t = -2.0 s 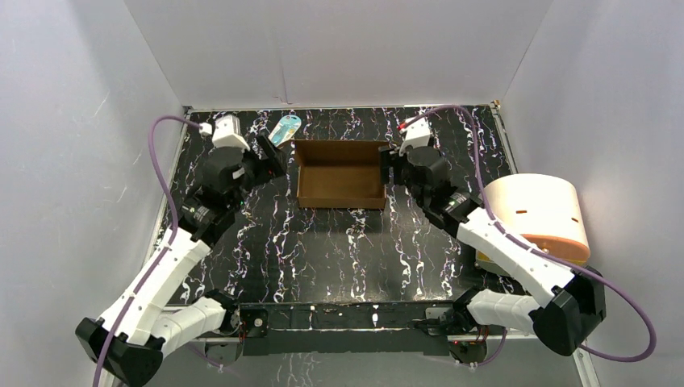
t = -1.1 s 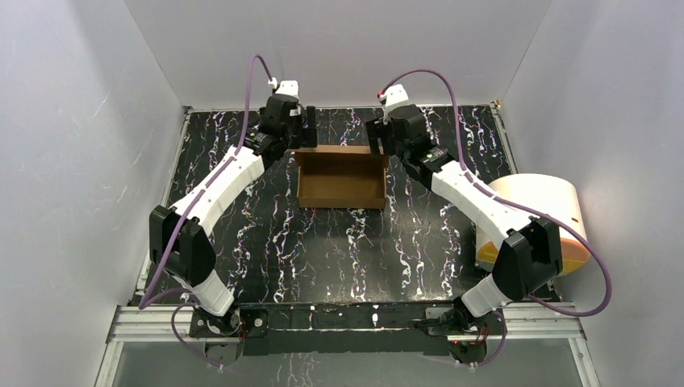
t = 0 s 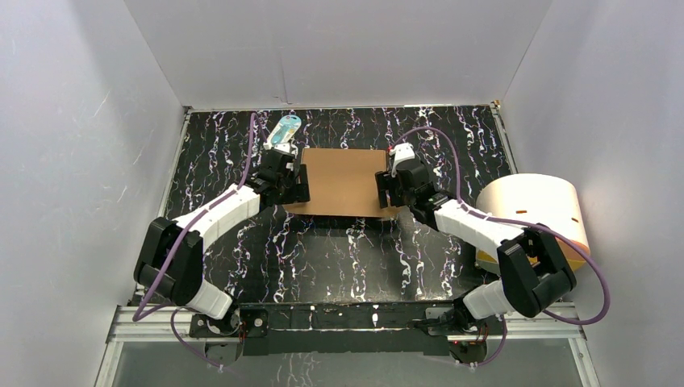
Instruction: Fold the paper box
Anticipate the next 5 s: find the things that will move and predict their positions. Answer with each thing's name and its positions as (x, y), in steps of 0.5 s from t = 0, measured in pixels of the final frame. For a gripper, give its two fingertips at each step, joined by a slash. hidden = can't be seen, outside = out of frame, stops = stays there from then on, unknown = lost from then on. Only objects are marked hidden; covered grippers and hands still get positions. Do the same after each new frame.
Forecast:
brown cardboard box: (342, 184) (342, 184) (341, 185) (339, 188) (336, 193) (334, 204) stops
robot's left gripper: (280, 198)/(305, 195) (279, 203)/(304, 198) (281, 188)/(303, 178) (286, 198)/(304, 189) (287, 209)/(298, 203) (261, 203)/(282, 193) (241, 182)/(271, 177) (218, 187)/(250, 179) (215, 189)/(247, 179) stops
robot's right gripper: (380, 193)/(402, 188) (382, 194)/(403, 190) (383, 182)/(402, 181) (382, 192)/(395, 191) (378, 199)/(386, 198) (376, 205)/(394, 199) (344, 236)/(358, 209) (330, 249)/(330, 220) (331, 234)/(328, 215) (329, 220)/(328, 218) (326, 216)/(326, 216)

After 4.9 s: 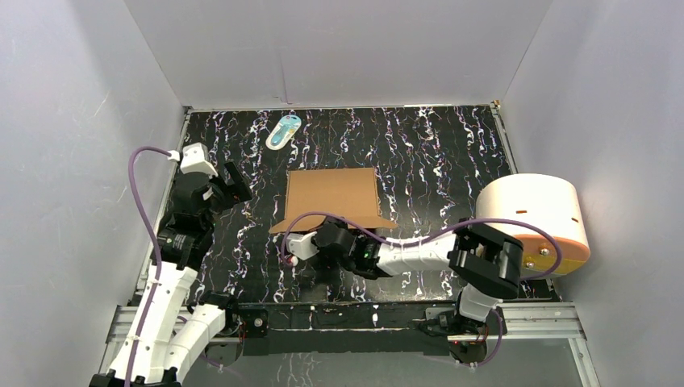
brown cardboard box: (332, 202) (327, 202) (328, 202) (326, 196) (326, 192) stops
robot's left gripper: (213, 187)/(245, 177) (208, 171)/(242, 162) (211, 175)/(246, 168) (220, 176)/(254, 170) (226, 176)/(259, 172) (231, 174)/(264, 173) (245, 166)/(274, 167) (262, 166)/(276, 167) (271, 169)/(279, 169) stops
robot's right gripper: (327, 217)/(327, 217) (320, 202)/(320, 202) (325, 188)/(325, 188) (323, 183)/(323, 177) (324, 176)/(327, 156) (370, 162)/(386, 144) (382, 169)/(391, 162) (379, 170)/(381, 169) (376, 170)/(378, 168) stops

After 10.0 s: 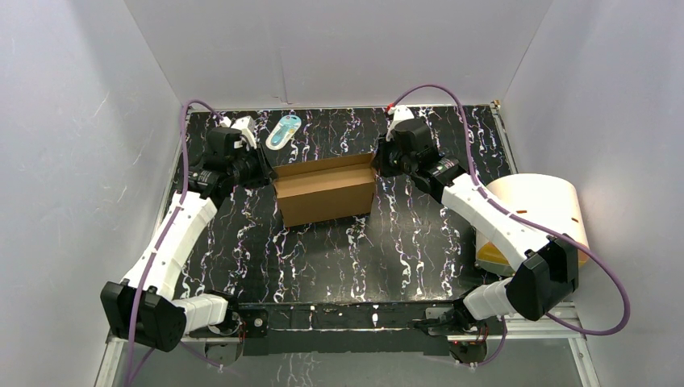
robot's left gripper: (274, 176)/(278, 175) (273, 175)/(276, 175) (271, 175)/(274, 174) (271, 175)/(273, 174) (271, 175)/(273, 175) (271, 176)/(273, 176) (272, 183)/(275, 183) (269, 196)/(286, 193) (256, 191)/(283, 181) (249, 185)/(271, 171) (259, 191)/(273, 182)
robot's right gripper: (372, 163)/(372, 163) (372, 164)/(372, 164) (371, 164)/(371, 164) (370, 164)/(370, 164) (370, 164)/(370, 164) (370, 164)/(370, 164) (370, 166)/(370, 166) (364, 175)/(370, 173) (365, 170)/(383, 165) (364, 157)/(381, 154) (361, 161)/(377, 159)

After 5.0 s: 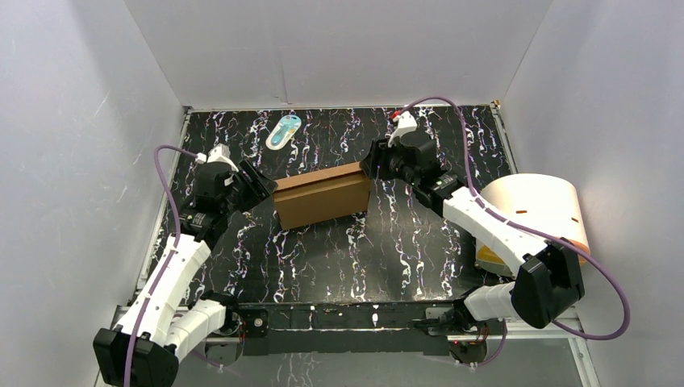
robot's left gripper: (260, 192)/(274, 183) (264, 195)/(274, 188) (268, 195)/(274, 189) (273, 190)/(279, 184) (278, 184)/(283, 179) (279, 184)/(284, 179) (278, 186)/(285, 178) (270, 191)/(277, 183) (272, 196)/(279, 185) (279, 197)/(282, 192) (278, 201)/(281, 197)
robot's right gripper: (361, 163)/(376, 161) (361, 168)/(375, 165) (361, 173)/(372, 171) (362, 174)/(370, 172) (369, 173)/(377, 172) (375, 176)/(381, 176) stops

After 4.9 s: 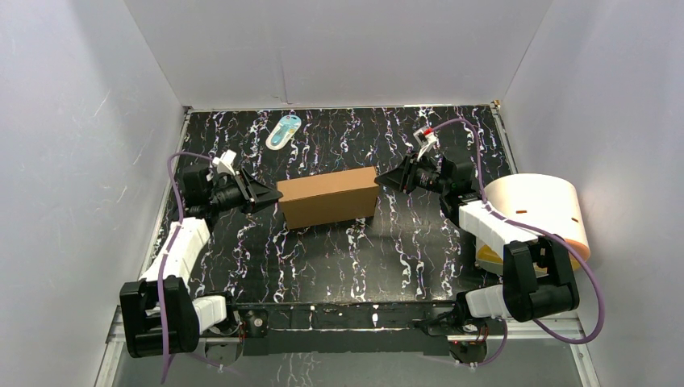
brown cardboard box: (328, 197) (327, 196) (326, 196) (326, 196) (326, 196) (327, 196) (332, 195) (338, 199) (340, 207) stops
robot's left gripper: (278, 201)/(281, 197) (277, 199)/(279, 194) (253, 179)/(269, 170) (279, 173)/(302, 182) (314, 172)/(331, 199) (321, 177)/(331, 200) (333, 171)/(338, 192) (335, 192)/(337, 215) (335, 214)/(339, 243) (323, 185)/(345, 210) (246, 168)/(279, 165)
robot's right gripper: (377, 179)/(381, 178) (374, 176)/(377, 175) (374, 175)/(386, 171) (390, 171)/(413, 153) (396, 179)/(421, 161) (392, 184)/(417, 163) (400, 181)/(427, 160) (418, 174)/(451, 159) (420, 173)/(454, 160) (423, 173)/(456, 161) (437, 171)/(473, 163)

